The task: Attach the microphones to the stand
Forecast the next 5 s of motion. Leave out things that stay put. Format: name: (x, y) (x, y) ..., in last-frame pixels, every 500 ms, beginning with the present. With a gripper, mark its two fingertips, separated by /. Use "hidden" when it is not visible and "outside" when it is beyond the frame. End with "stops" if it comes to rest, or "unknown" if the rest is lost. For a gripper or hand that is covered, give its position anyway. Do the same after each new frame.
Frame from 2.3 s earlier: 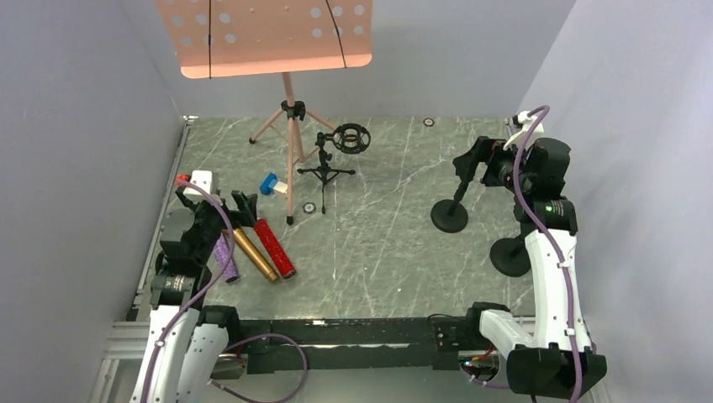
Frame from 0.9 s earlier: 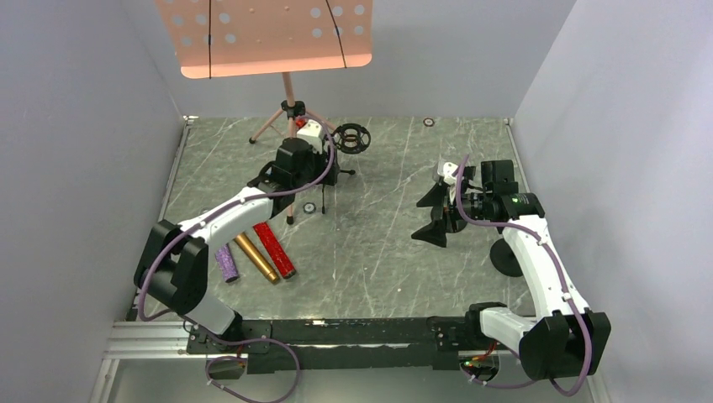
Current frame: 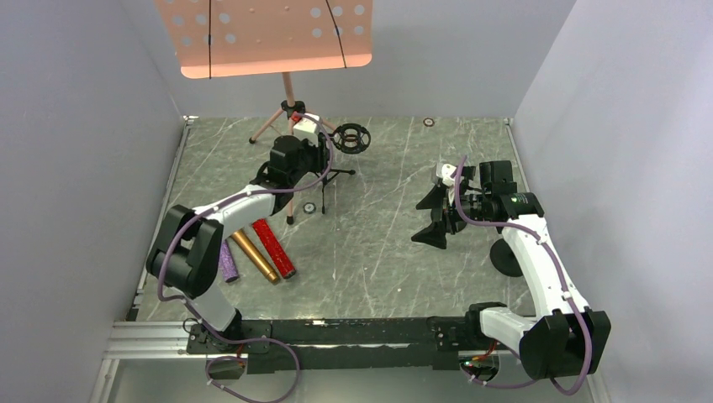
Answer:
black tripod stand with shock mount: (334, 159) (339, 164) (353, 193) (367, 224) stops
robot's left gripper: (319, 147)/(330, 151) (327, 143)/(328, 143) (347, 174)/(347, 174) (357, 208)/(357, 208) (340, 204)/(367, 218) (299, 212)/(328, 222) (250, 246)/(275, 228) (254, 239)/(276, 224) (254, 236)/(276, 222) (244, 225)/(269, 210) (250, 231)/(275, 219)

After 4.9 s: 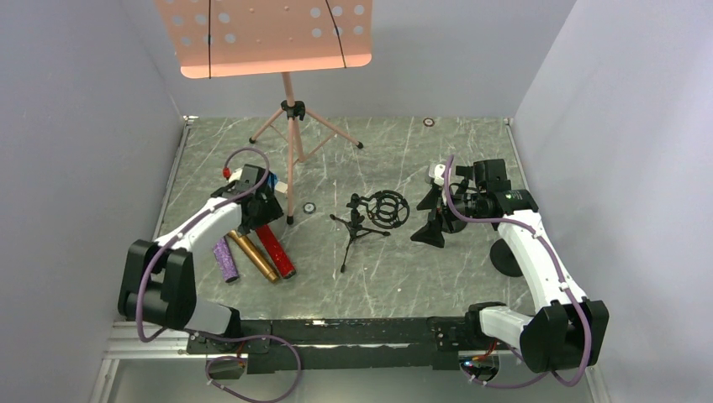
red microphone: (271, 245) (271, 245) (271, 229) (303, 193) (348, 157) (368, 157) (384, 161) (389, 166) (389, 170) stops
robot's left gripper: (249, 230)/(274, 217) (256, 233)/(272, 225) (258, 209)/(270, 203) (303, 186)/(311, 193) (356, 137)/(360, 151) (387, 136)/(391, 151) (397, 141)/(400, 155) (400, 145)/(403, 158) (399, 149)/(402, 162) (402, 156)/(404, 171) (401, 156)/(403, 169)
robot's right gripper: (411, 237)/(417, 208) (411, 237)/(417, 208) (411, 237)/(418, 208) (416, 234)/(423, 204) (420, 226)/(425, 192) (423, 231)/(430, 204) stops

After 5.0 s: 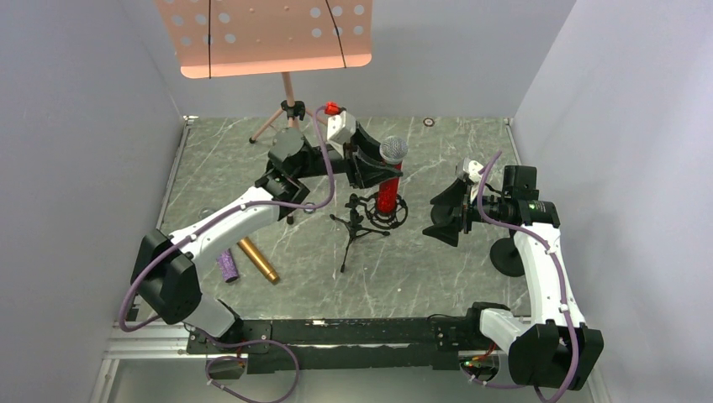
black tripod stand with shock mount: (368, 222) (366, 223) (365, 223) (363, 223) (364, 223) (364, 223) (364, 223) (364, 223) (364, 222) (363, 220) (343, 211)
red microphone: (390, 175) (388, 195) (384, 210) (381, 212) (383, 212) (383, 212) (383, 212) (383, 212) (383, 211) (383, 208) (366, 196)
robot's left gripper: (401, 158)/(402, 172) (395, 170)/(397, 184) (395, 195)/(397, 207) (389, 198)/(392, 210) (377, 180)/(388, 205) (337, 185)/(357, 214) (327, 215)/(347, 237) (333, 205)/(352, 224) (346, 194)/(361, 214) (360, 202)/(361, 203) (338, 185)/(340, 189)

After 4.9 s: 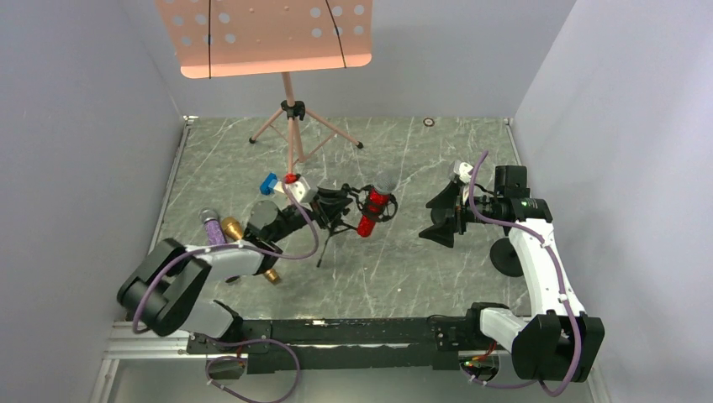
black tripod stand with shock mount: (353, 216) (300, 194) (253, 182) (239, 165) (231, 153) (232, 155) (232, 161) stops
red microphone: (375, 203) (320, 171) (267, 153) (252, 136) (243, 127) (243, 132) (244, 140) stops
robot's left gripper: (348, 193)/(351, 197) (293, 170)/(297, 173) (241, 163)/(246, 164) (217, 133)/(221, 134) (218, 131)/(222, 132) (220, 138)/(224, 138) (210, 148)/(236, 152) (199, 170)/(231, 168) (227, 187)/(255, 189) (235, 206)/(262, 206) (236, 208)/(263, 208)
robot's right gripper: (419, 233)/(426, 205) (419, 234)/(425, 206) (418, 233)/(425, 206) (418, 233)/(424, 207) (418, 233)/(424, 208) (418, 233)/(424, 208) (418, 235)/(424, 209) (419, 236)/(425, 208) (424, 210)/(440, 186) (453, 183)/(486, 179) (460, 173)/(483, 172)

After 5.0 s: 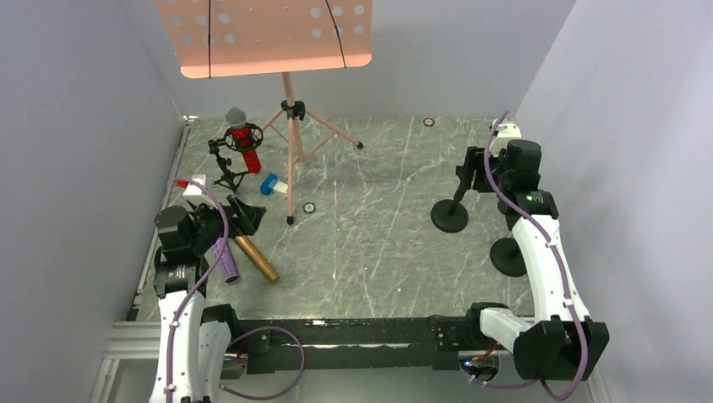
black round-base stand: (455, 199) (453, 199) (439, 203) (385, 221) (380, 226) (375, 231) stops
robot's left gripper: (236, 208)/(263, 208) (236, 208)/(263, 209) (239, 207)/(266, 209) (256, 202)/(277, 213) (269, 204)/(288, 224) (305, 217)/(317, 246) (335, 208)/(343, 238) (321, 217)/(336, 243) (299, 217)/(321, 236) (273, 243)/(300, 235) (253, 257)/(279, 239)
robot's right gripper: (460, 173)/(483, 172) (466, 169)/(475, 169) (446, 174)/(452, 173) (390, 188)/(393, 184) (376, 205)/(377, 199) (391, 221)/(394, 190) (408, 242)/(411, 212) (390, 245)/(393, 216) (374, 238)/(376, 216) (380, 234)/(384, 208) (391, 237)/(395, 211)

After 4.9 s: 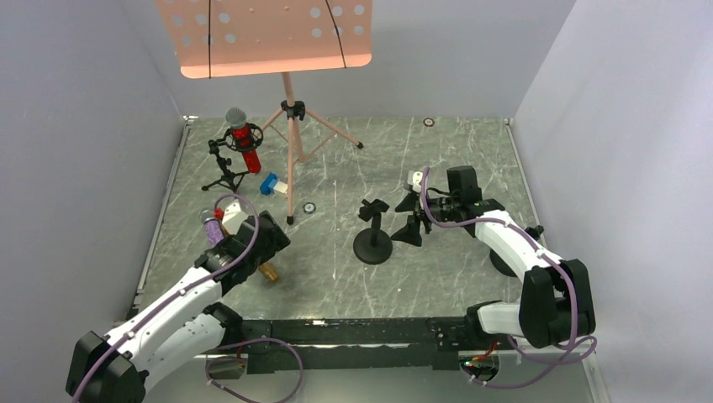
purple microphone: (219, 245) (219, 245) (219, 245) (219, 245) (219, 245) hidden hidden (226, 242) (229, 241) (234, 241) (235, 240)
robot's left gripper: (256, 253)/(283, 235) (247, 261)/(273, 242) (250, 267)/(268, 254) (238, 257)/(263, 240) (205, 259)/(227, 240) (216, 259)/(227, 251) (204, 249)/(215, 240) (216, 248)/(226, 240) (226, 254)/(235, 245) (232, 255)/(243, 244) (234, 249)/(242, 242)
robot's right gripper: (391, 237)/(395, 210) (393, 238)/(397, 212) (399, 235)/(403, 207) (401, 235)/(405, 206) (402, 236)/(406, 207) (406, 234)/(410, 204) (409, 236)/(412, 204) stops

